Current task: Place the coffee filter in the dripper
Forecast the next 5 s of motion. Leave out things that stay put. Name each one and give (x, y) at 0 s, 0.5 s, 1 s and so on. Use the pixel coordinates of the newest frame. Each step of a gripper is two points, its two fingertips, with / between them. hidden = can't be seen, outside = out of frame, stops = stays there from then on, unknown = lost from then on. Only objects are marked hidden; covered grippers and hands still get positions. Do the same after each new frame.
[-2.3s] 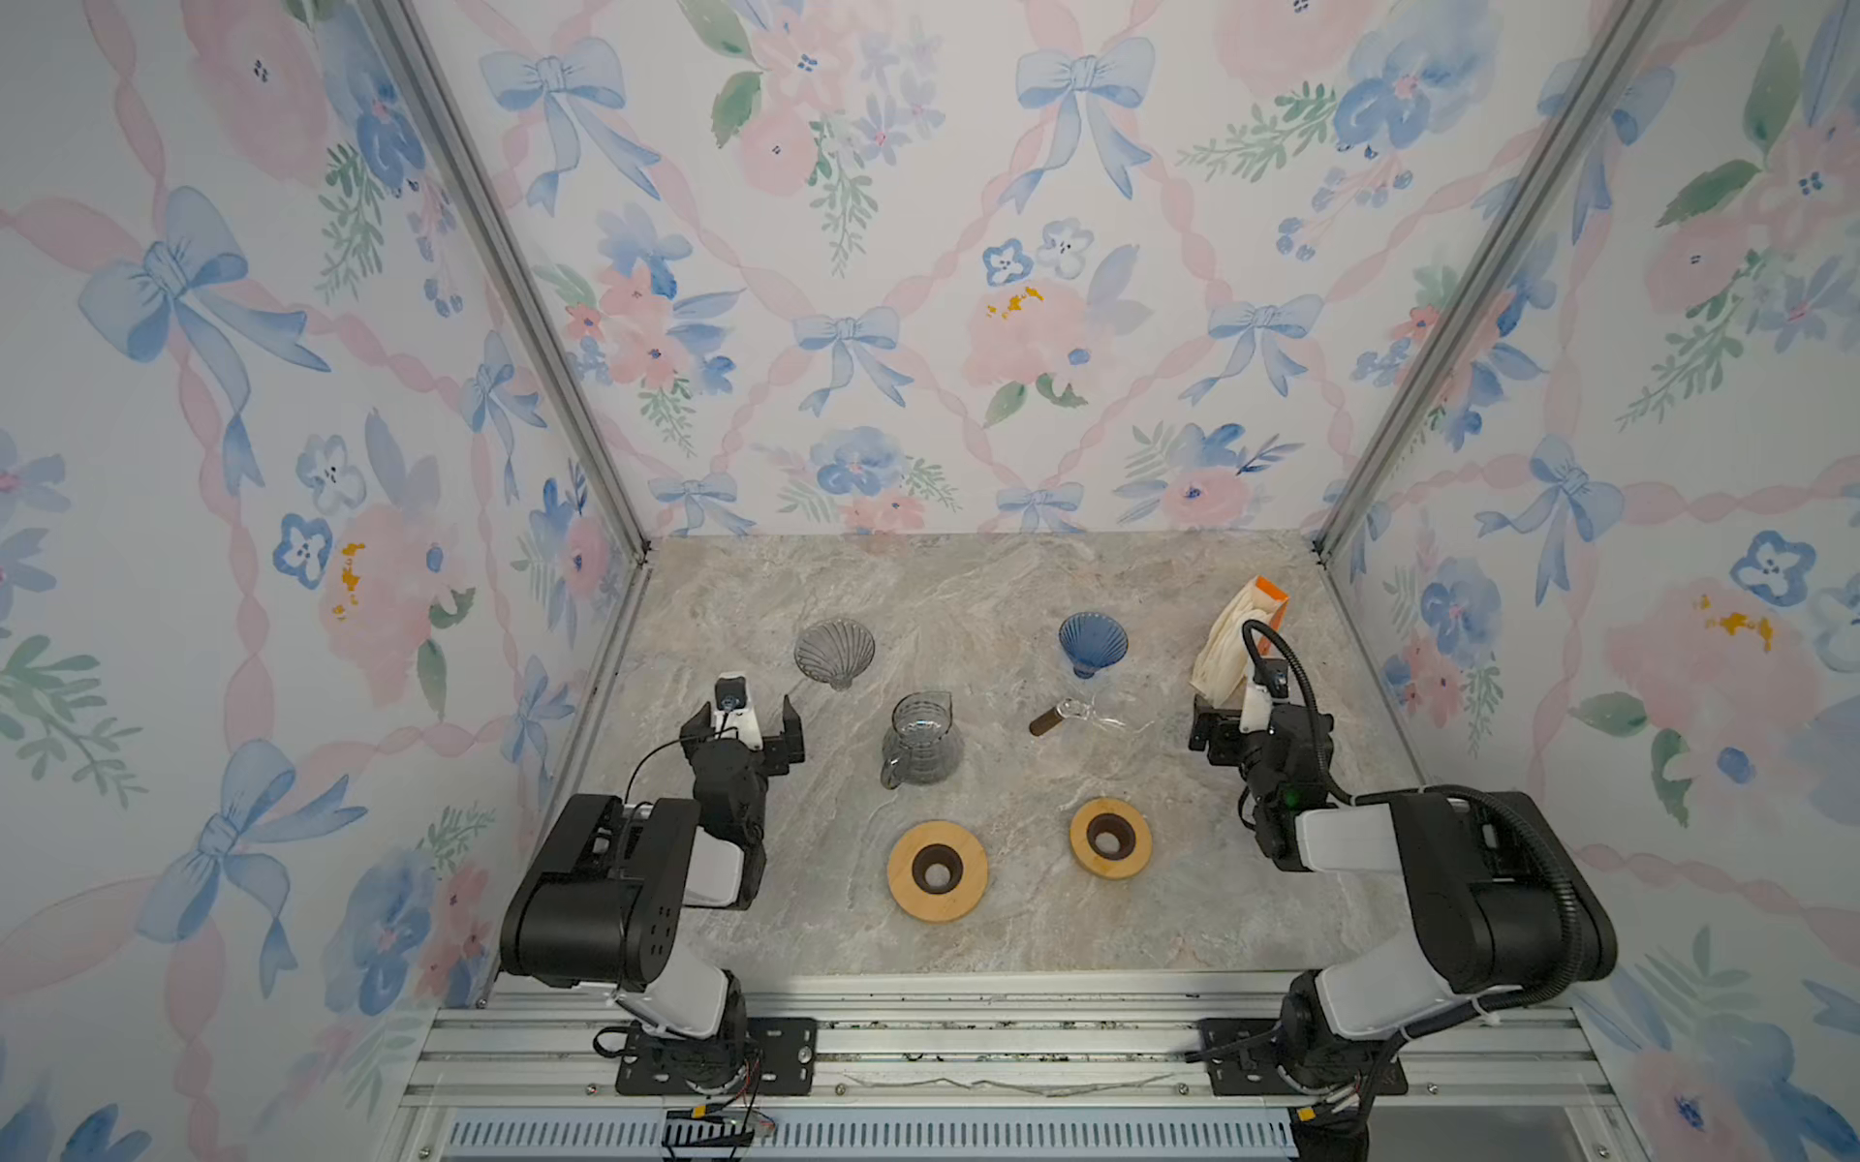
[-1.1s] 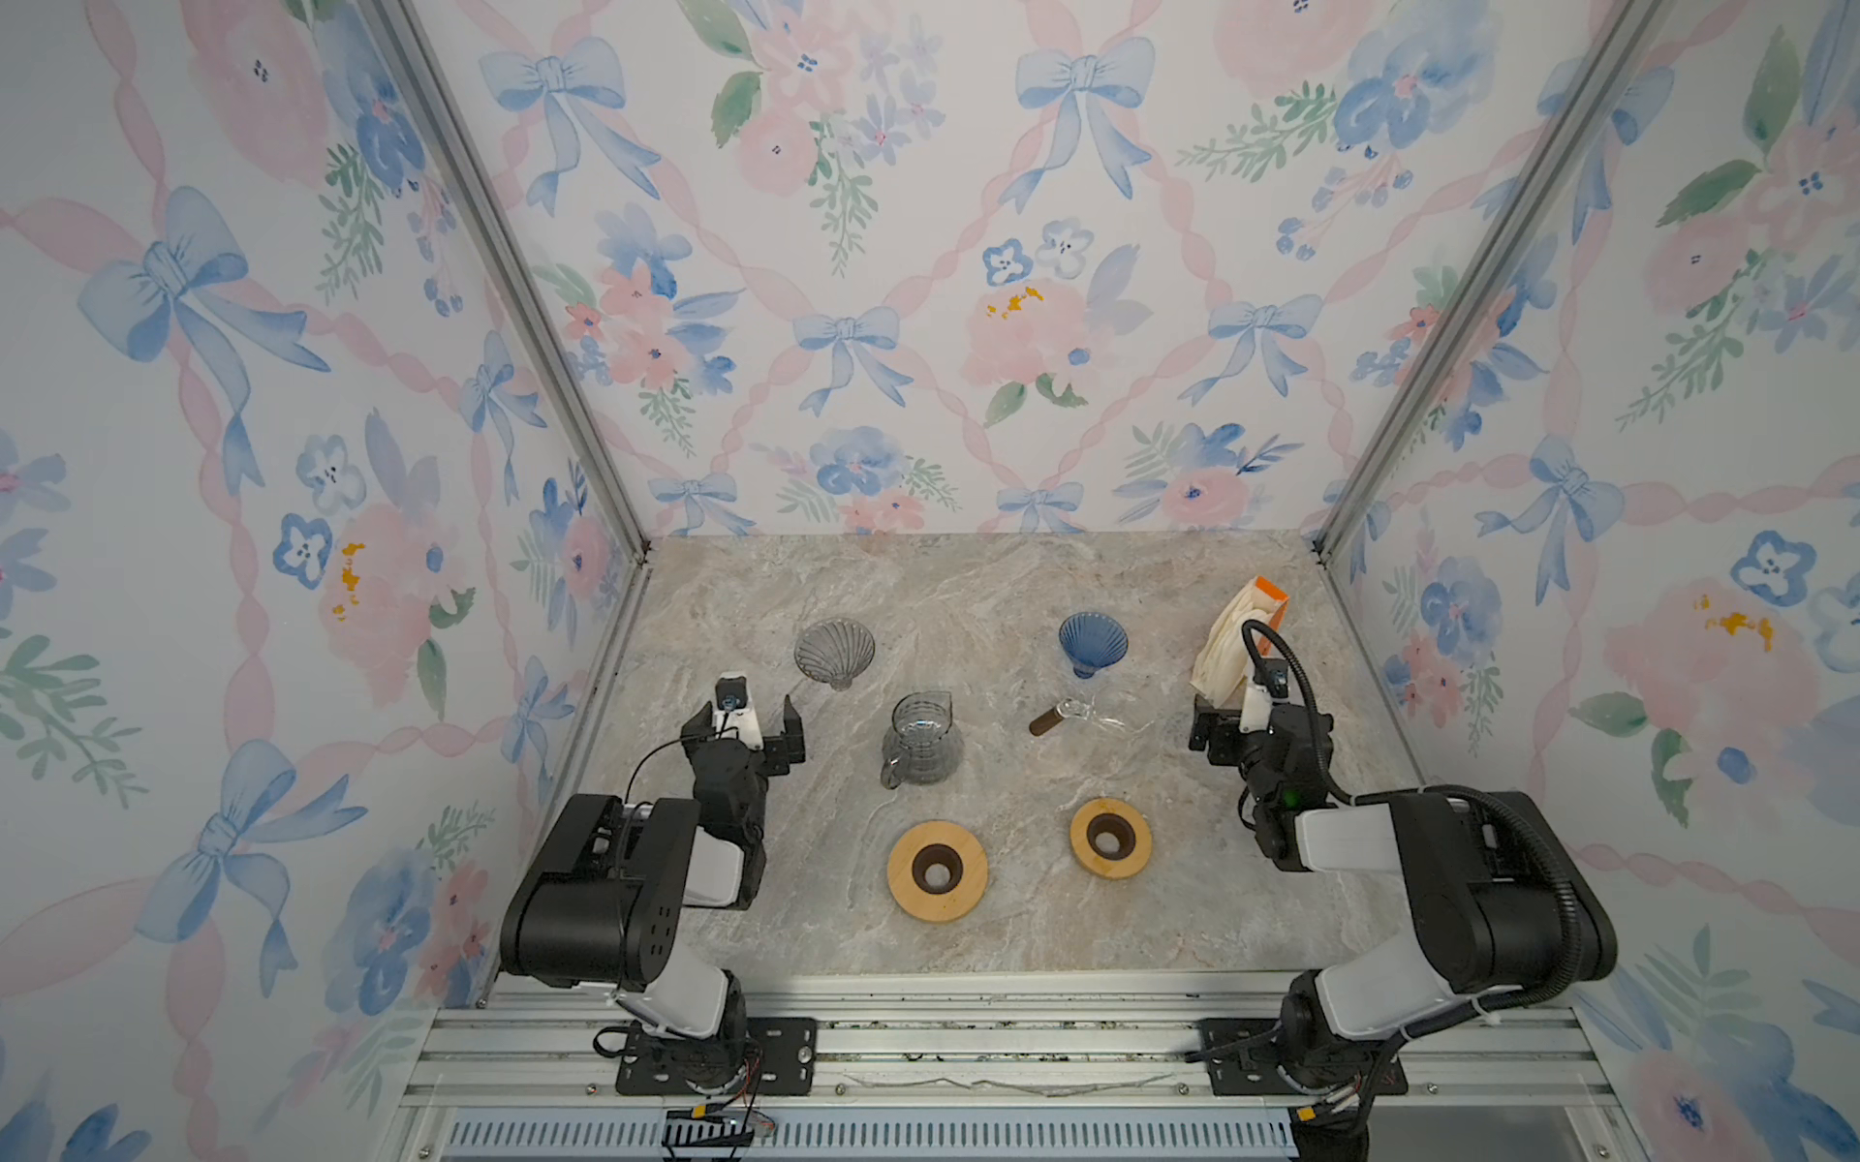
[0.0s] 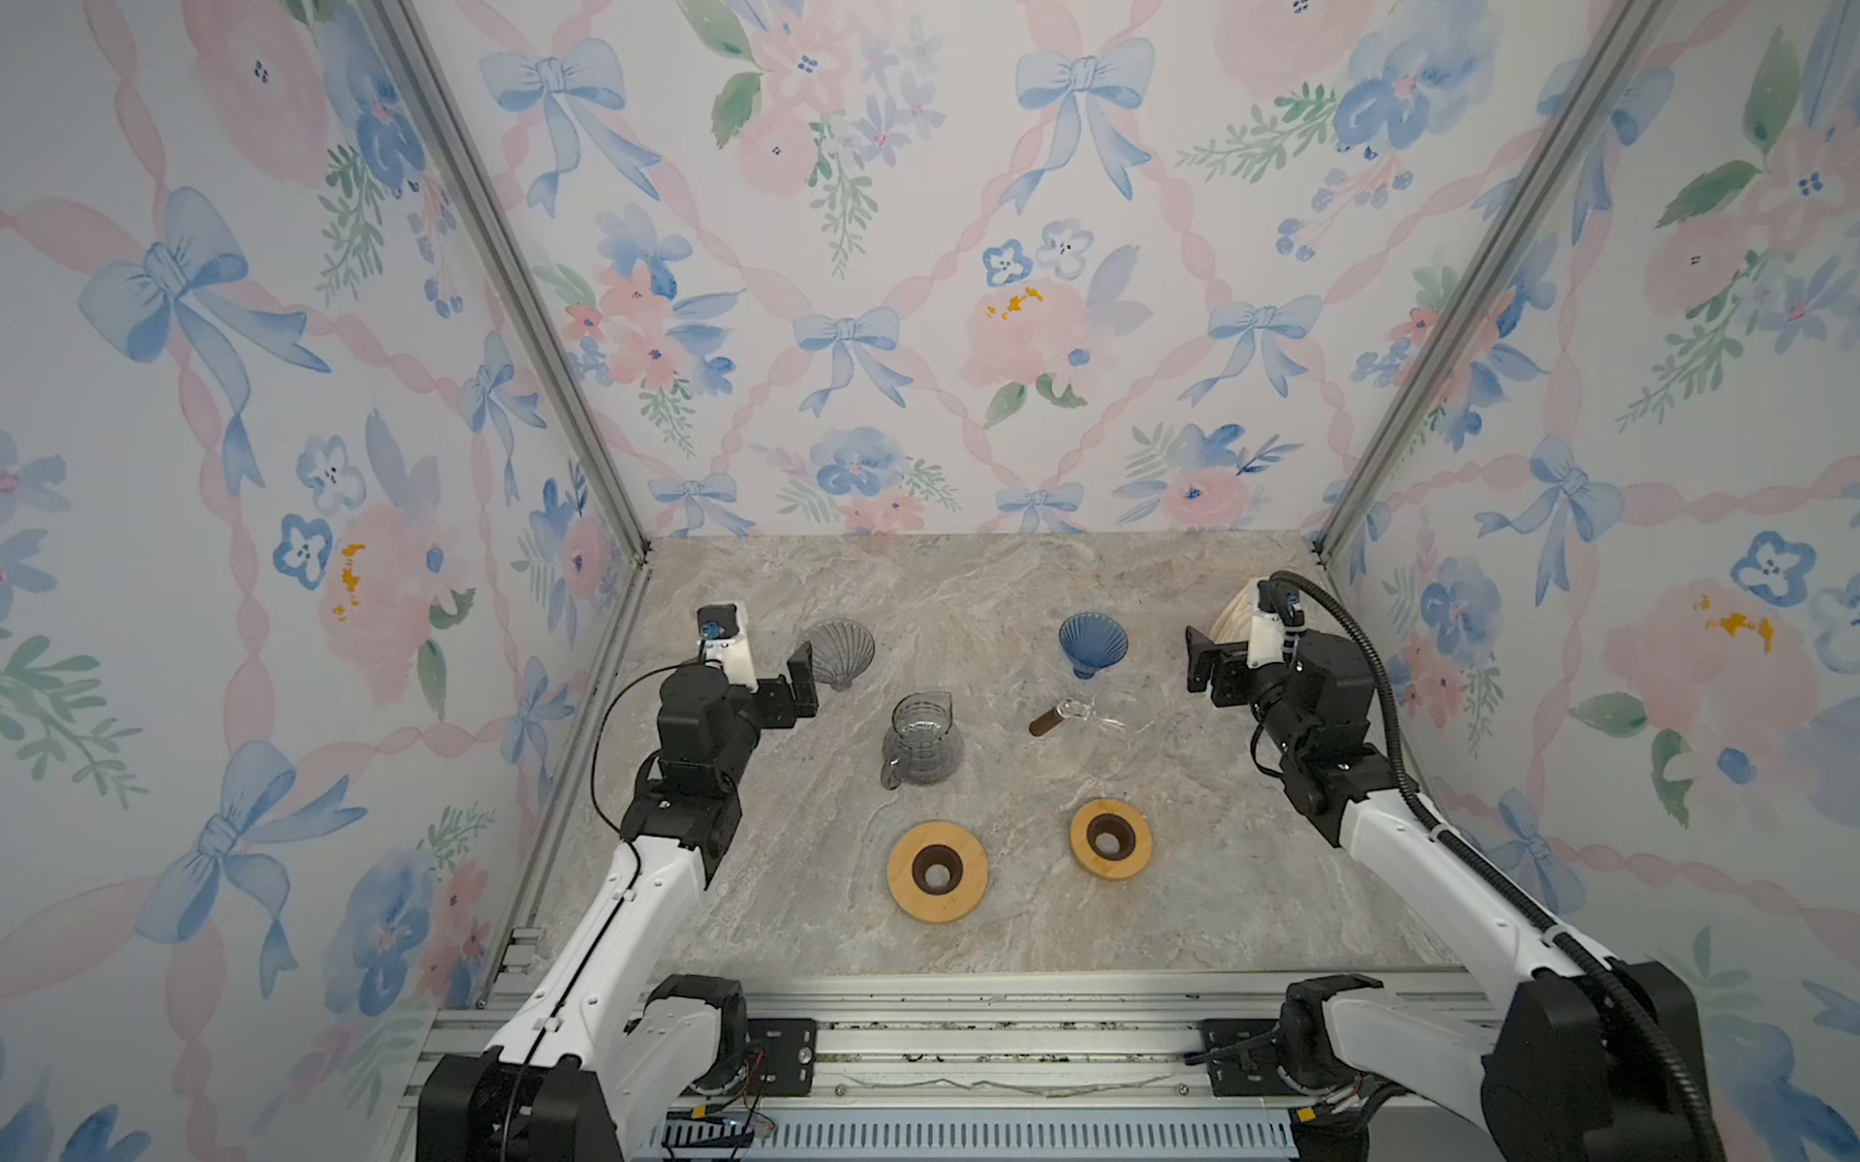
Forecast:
robot's left gripper: (730, 649)/(808, 647) (781, 700)/(848, 690) (827, 795)/(880, 775) (853, 879)/(903, 855) (874, 902)/(916, 877) (893, 902)/(926, 875) (908, 897)/(939, 875) (909, 895)/(935, 877) (909, 895)/(931, 882) (923, 875)/(936, 868) (930, 862)/(937, 859)
robot's right gripper: (1188, 631)/(1262, 622) (1141, 656)/(1207, 628) (1110, 691)/(1168, 654) (1102, 710)/(1156, 673) (1095, 727)/(1147, 688) (1095, 729)/(1146, 691) (1087, 738)/(1135, 699) (1083, 742)/(1130, 703) stops

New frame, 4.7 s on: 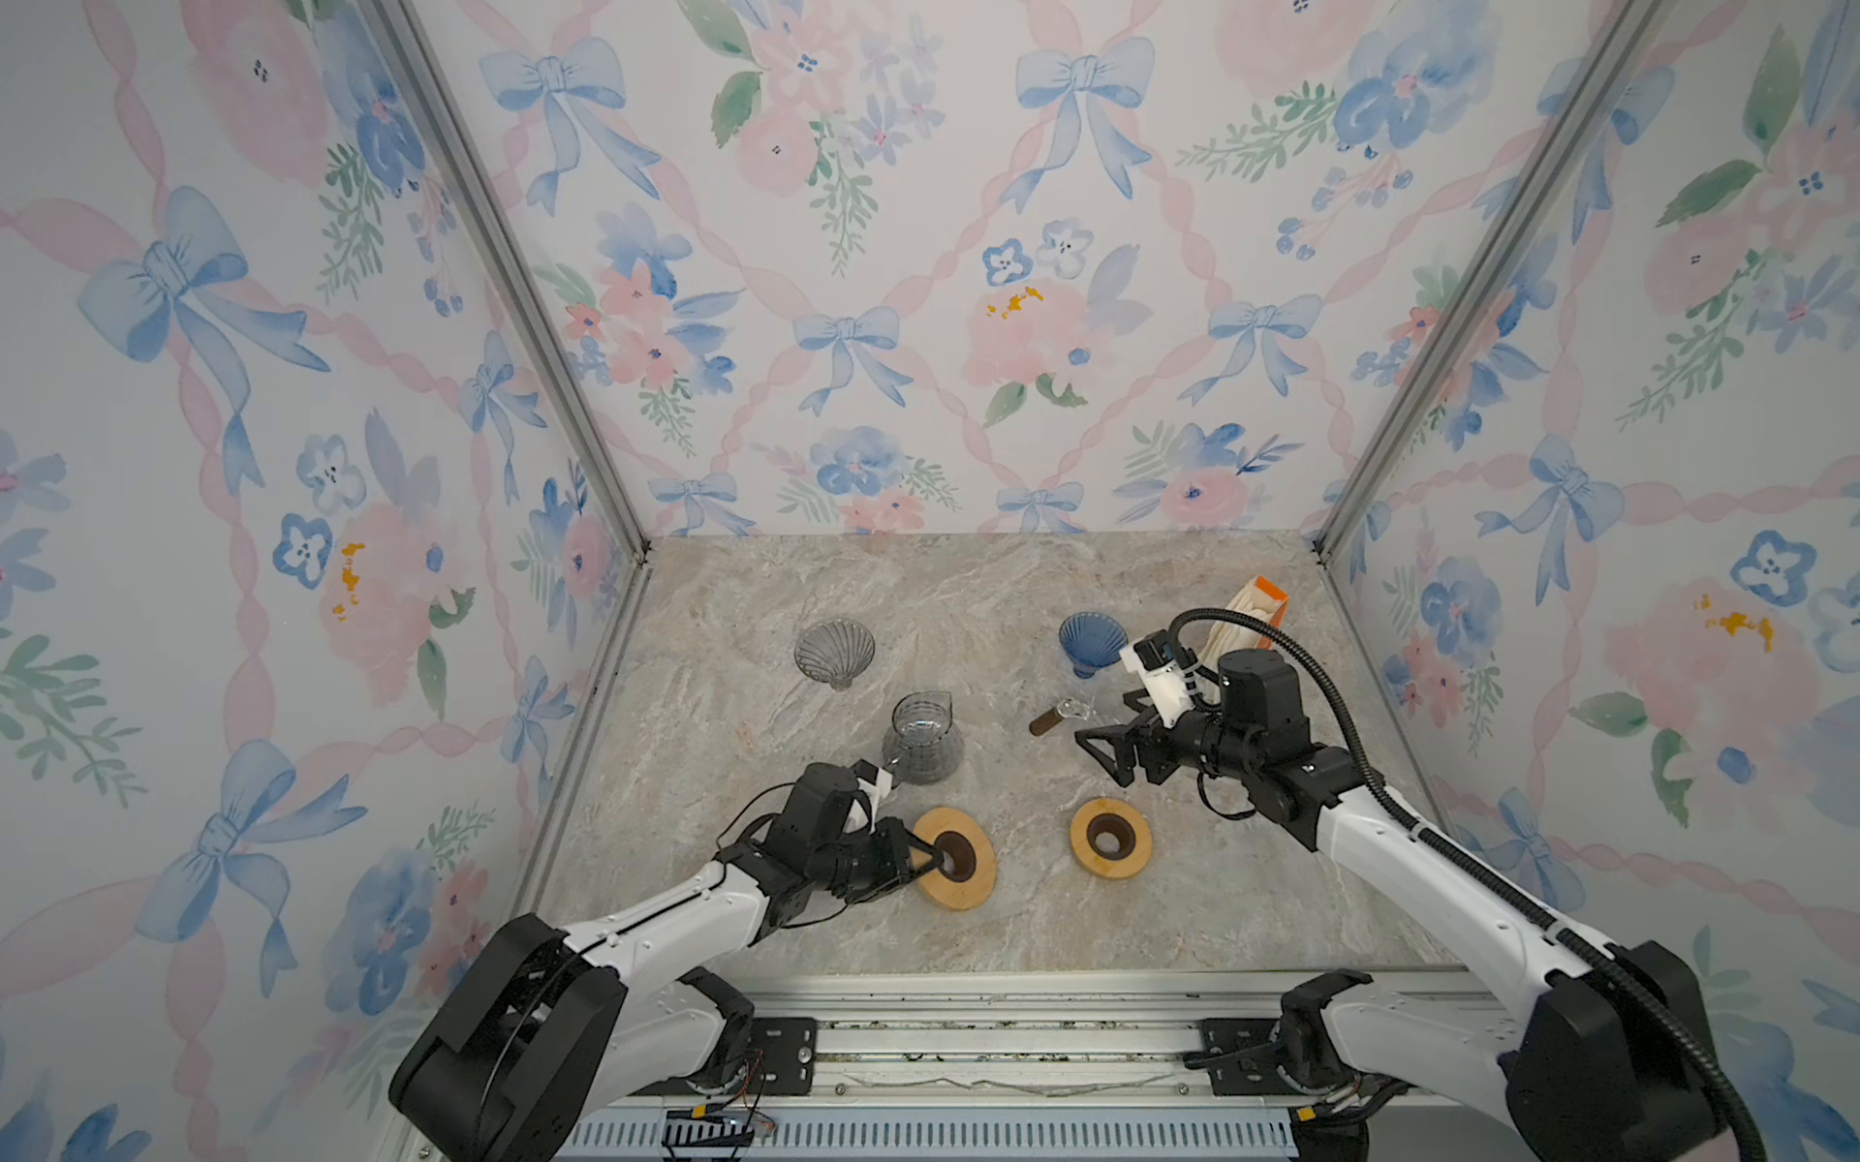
large wooden ring holder: (950, 857) (950, 859) (957, 821) (933, 756) (925, 721) stops
robot's left gripper: (931, 865)/(938, 861) (932, 864)/(938, 861) (941, 826)/(946, 825) (916, 761)/(921, 759) (907, 726)/(911, 724) stops

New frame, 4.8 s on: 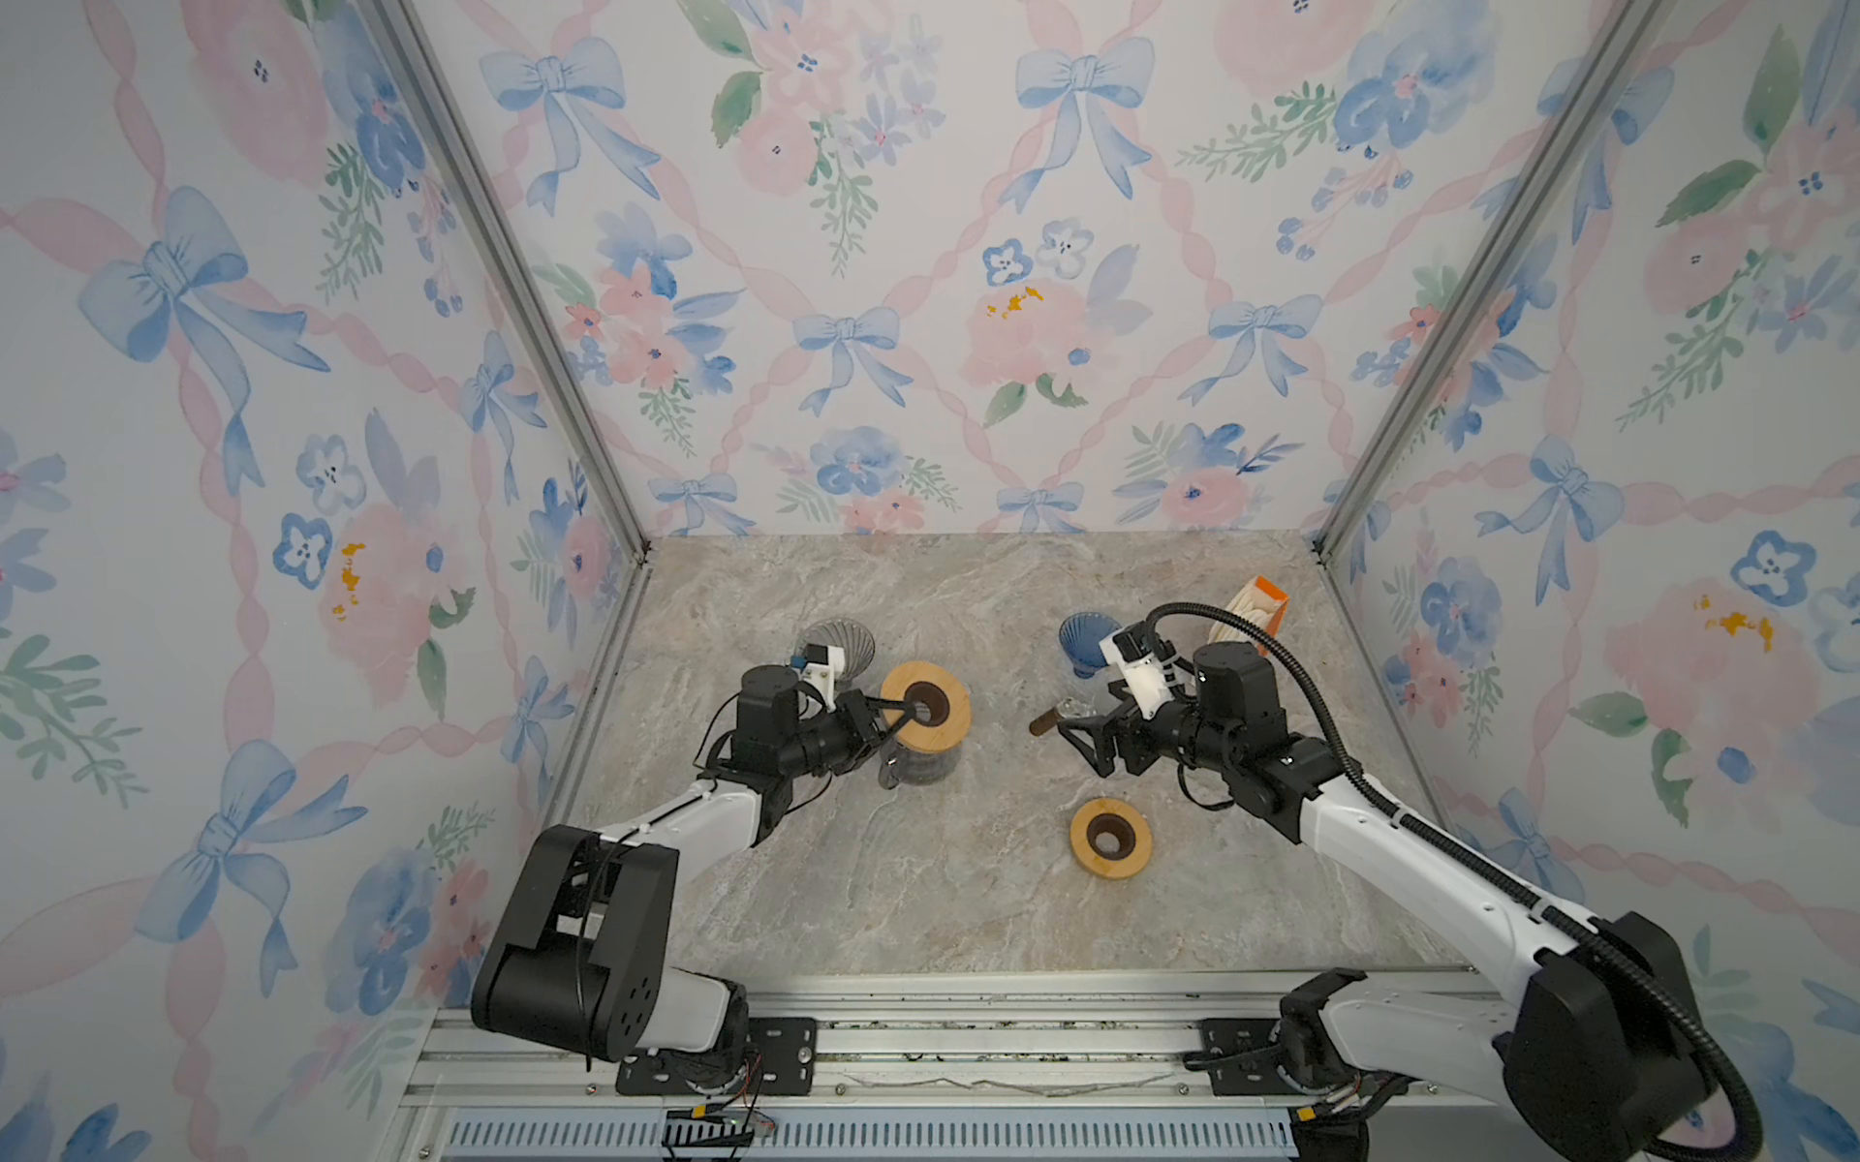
robot's left gripper: (908, 716)/(911, 712) (901, 722)/(908, 715) (891, 721)/(900, 710) (881, 719)/(893, 704) (868, 718)/(881, 702) (846, 708)/(870, 686) (804, 662)/(856, 639) (774, 652)/(824, 630) (774, 673)/(817, 653) (783, 662)/(818, 645) (792, 667)/(820, 654)
robot's right gripper: (1059, 727)/(1107, 689) (1060, 727)/(1109, 690) (1060, 726)/(1109, 689) (1058, 721)/(1107, 683) (1046, 720)/(1093, 681) (1037, 711)/(1084, 670) (1009, 705)/(1056, 661) (985, 699)/(1038, 654) (981, 691)/(1035, 650) (978, 680)/(1031, 642) (969, 677)/(1021, 640)

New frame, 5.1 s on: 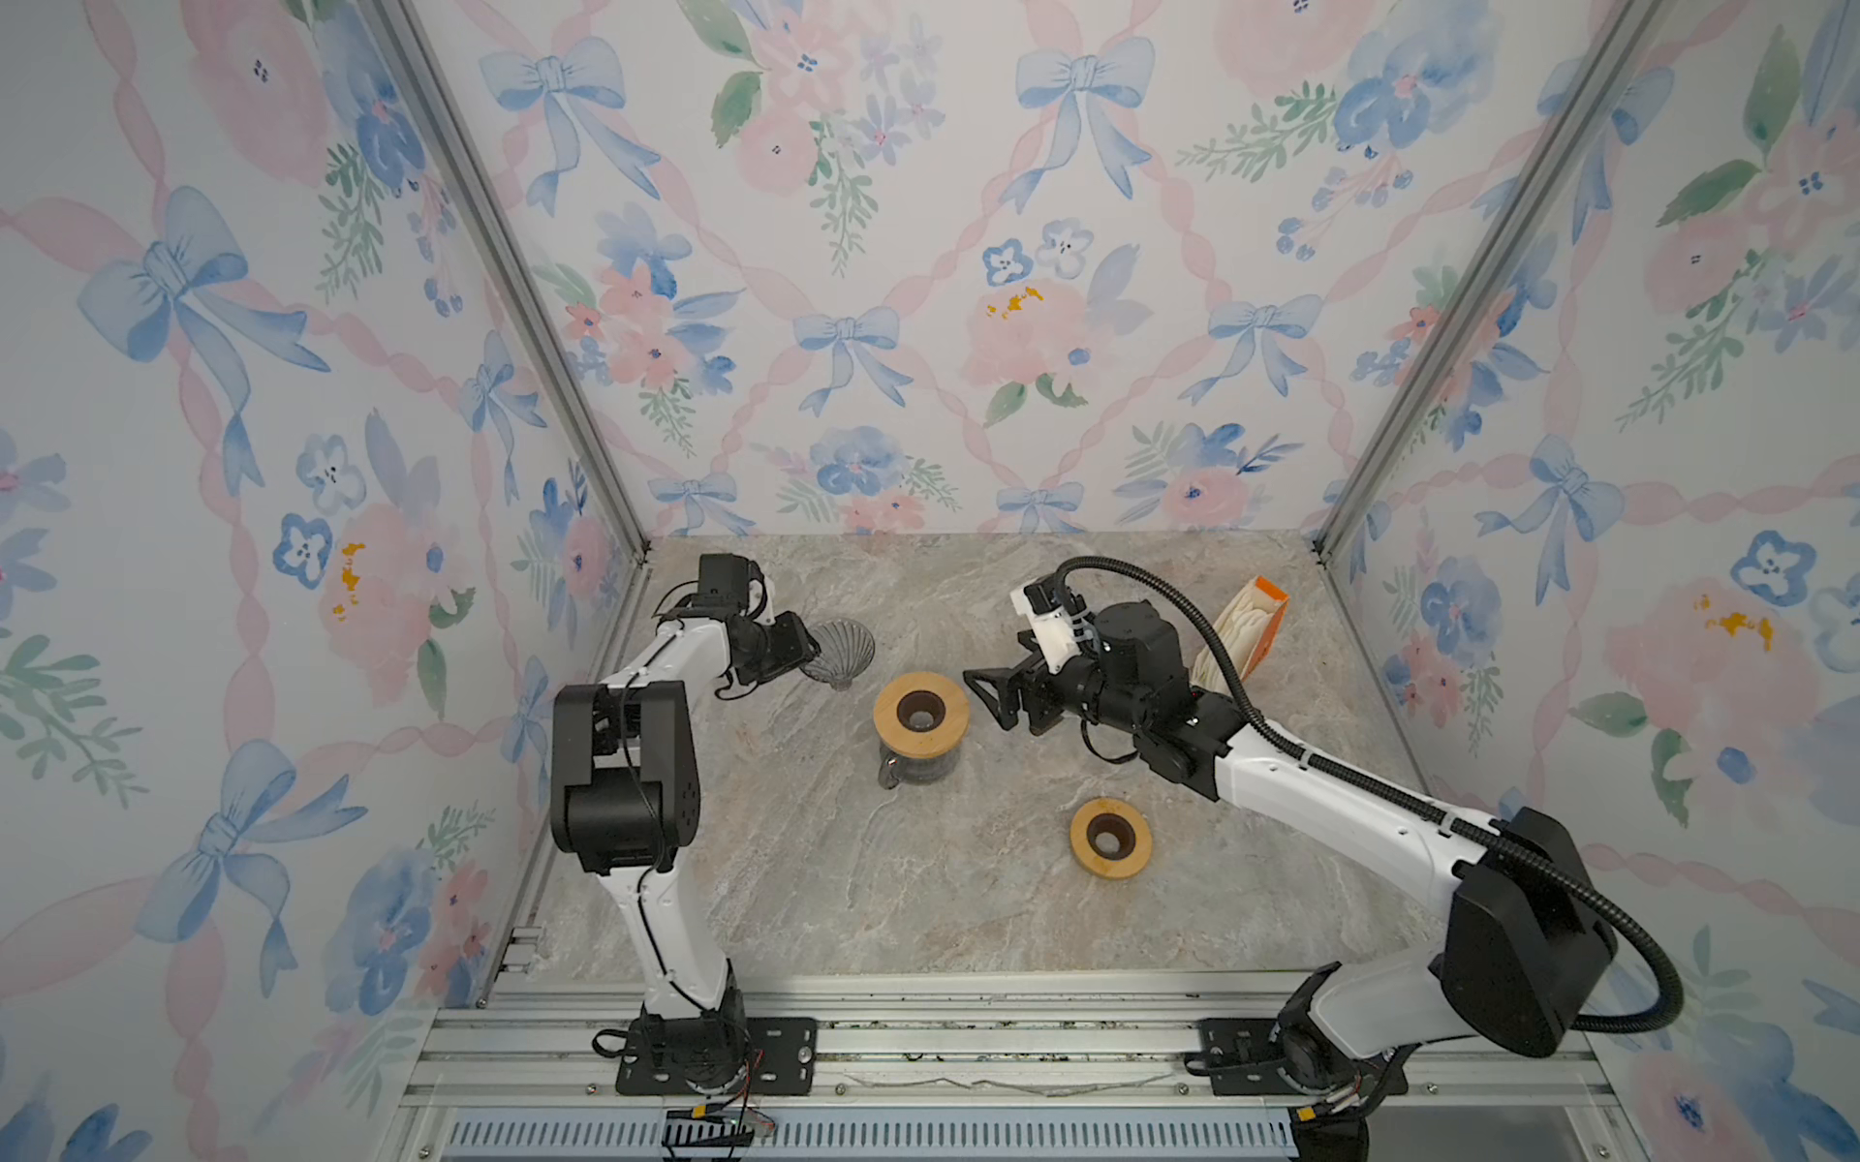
grey ribbed glass dripper: (834, 651) (834, 651) (832, 651) (831, 649) (831, 645) (842, 627) (874, 636) (903, 663) (912, 683) stops
robot's left gripper: (794, 662)/(819, 650) (802, 664)/(817, 657) (806, 663)/(815, 658) (809, 661)/(813, 659) (808, 656)/(812, 655) (820, 634)/(823, 632) (853, 633)/(857, 631) (881, 662)/(884, 661) (887, 687)/(891, 686) stops
robot's right gripper: (966, 674)/(1018, 637) (962, 676)/(1014, 638) (962, 677)/(1014, 639) (963, 676)/(1014, 638) (964, 676)/(1016, 637) (963, 686)/(1012, 644) (975, 705)/(1021, 656) (1007, 701)/(1054, 653) (1020, 705)/(1068, 661) stops

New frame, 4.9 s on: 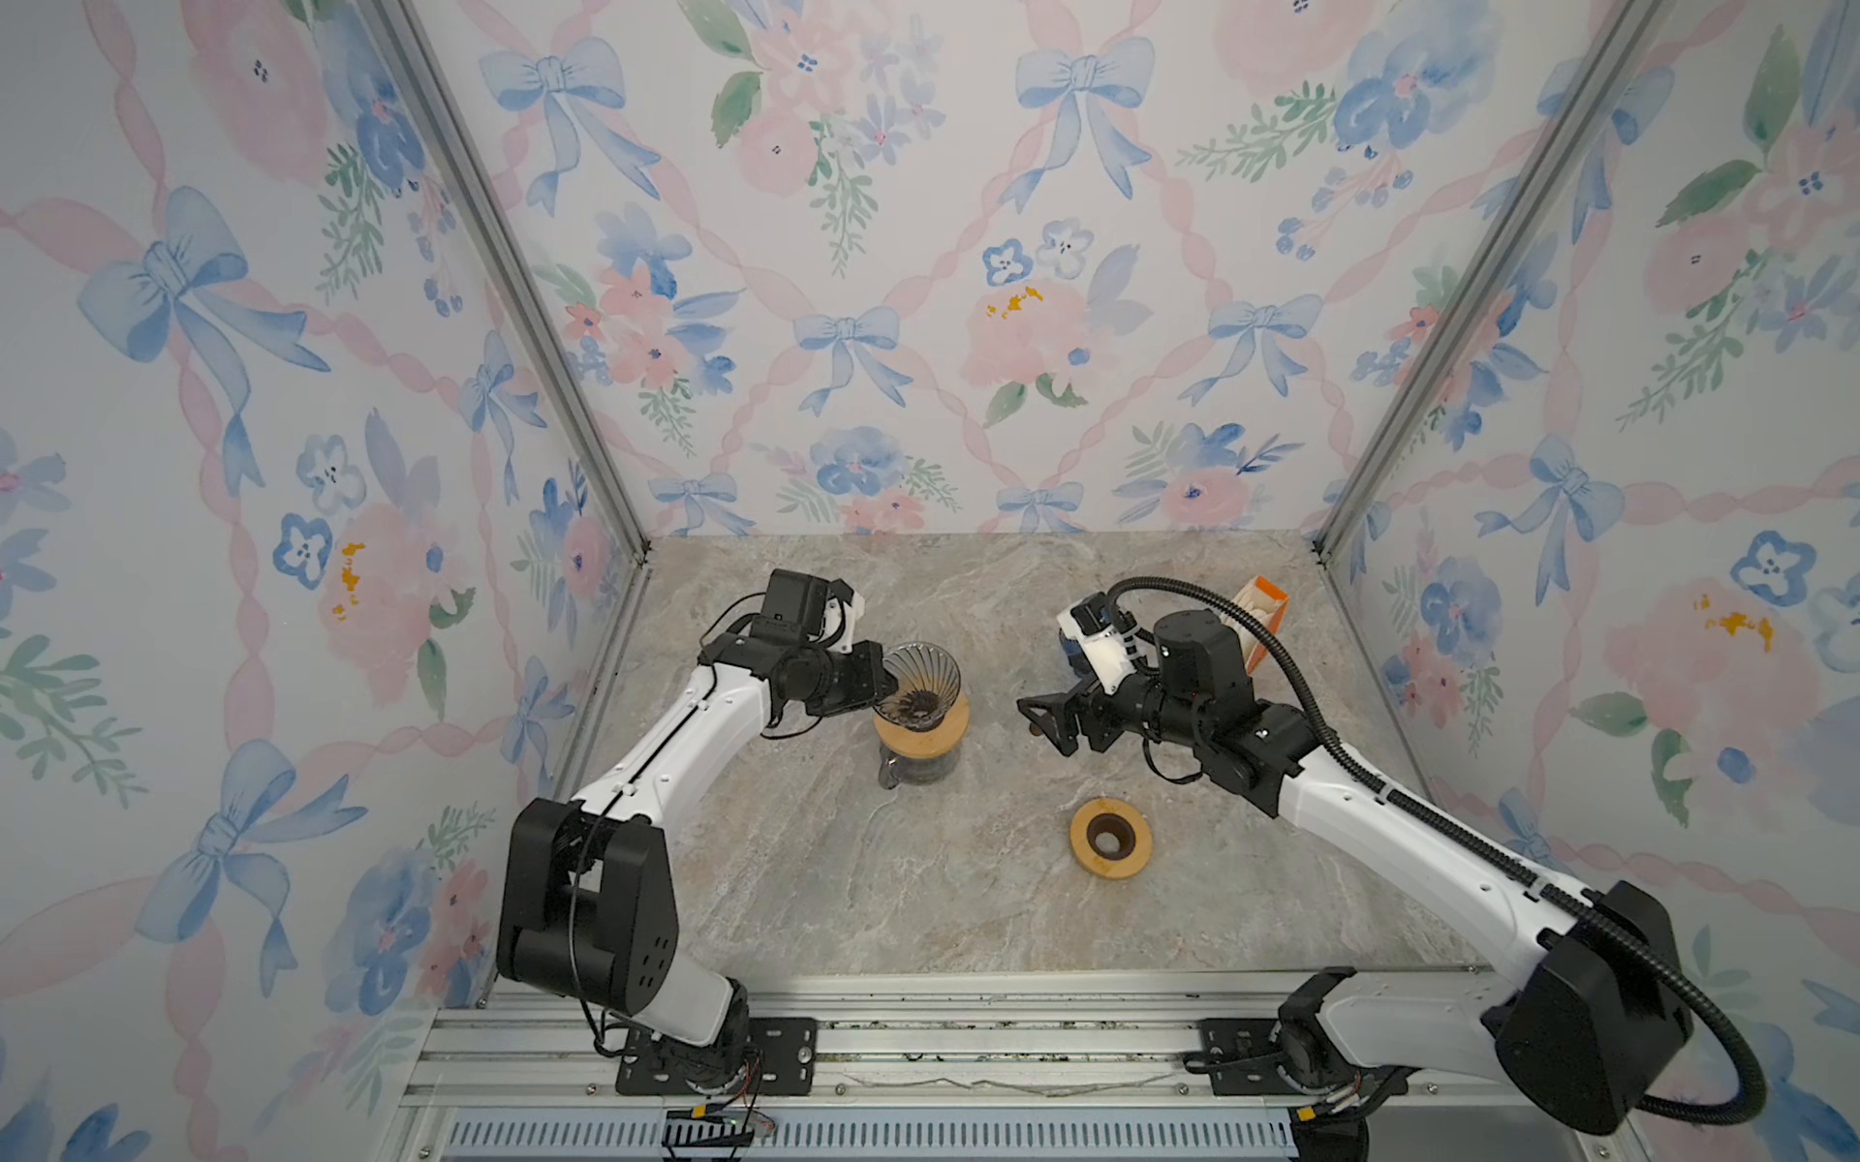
robot's right gripper: (1021, 703)/(1070, 661) (1007, 692)/(1057, 656) (975, 681)/(1026, 645) (950, 674)/(1000, 643) (941, 680)/(988, 655) (951, 671)/(993, 656) (952, 668)/(972, 662) (957, 671)/(962, 669) stops

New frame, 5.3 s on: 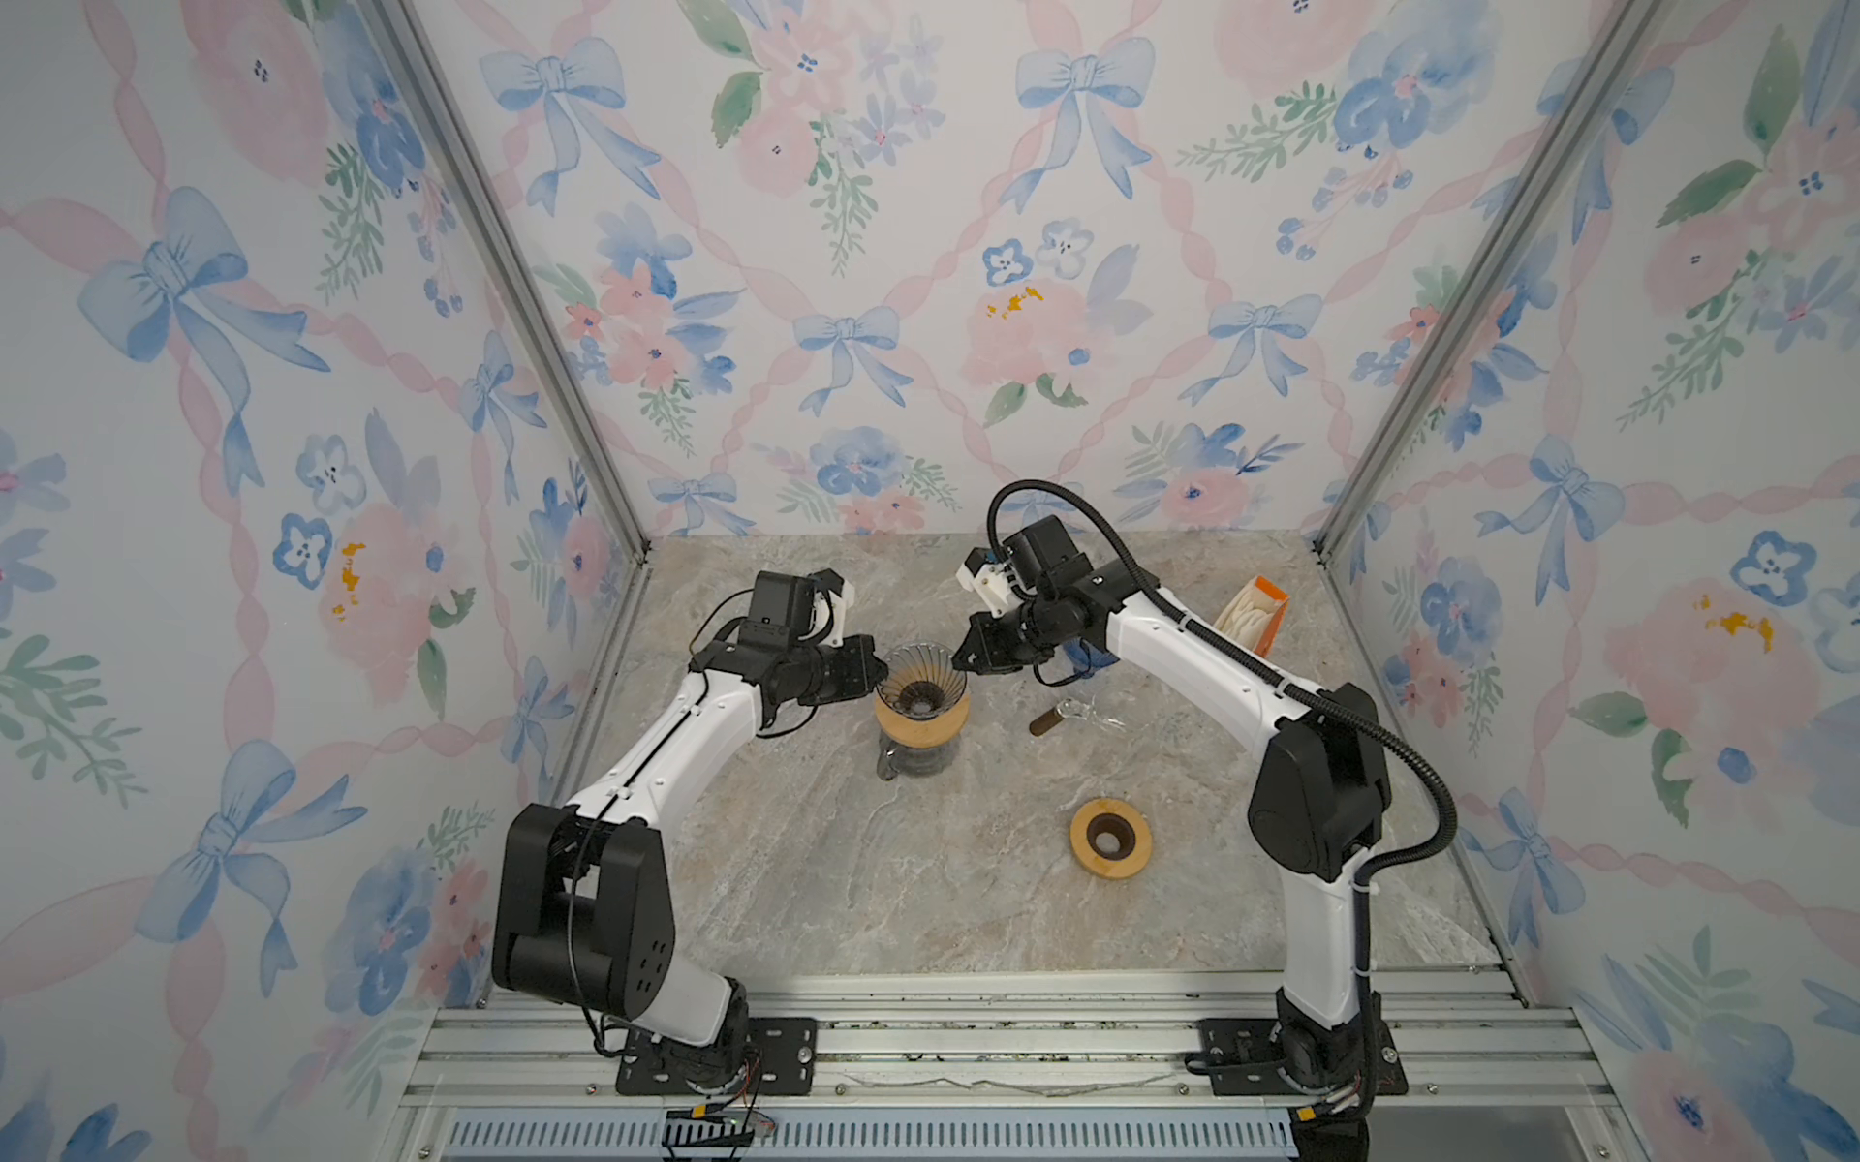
robot's left gripper: (881, 675)/(883, 674) (881, 670)/(886, 668) (872, 660)/(892, 656) (864, 635)/(897, 630) (874, 626)/(932, 633) (900, 665)/(958, 691) (908, 689)/(965, 719) (920, 683)/(980, 714) (922, 683)/(983, 710) stops
robot's right gripper: (955, 666)/(957, 665) (950, 666)/(958, 665) (941, 656)/(962, 654) (952, 626)/(991, 618) (991, 630)/(1044, 612) (1057, 666)/(1122, 646) (1129, 710)/(1202, 702) (1235, 680)/(1282, 694) (1229, 676)/(1251, 684) (1234, 668)/(1250, 673) (1237, 666)/(1245, 668)

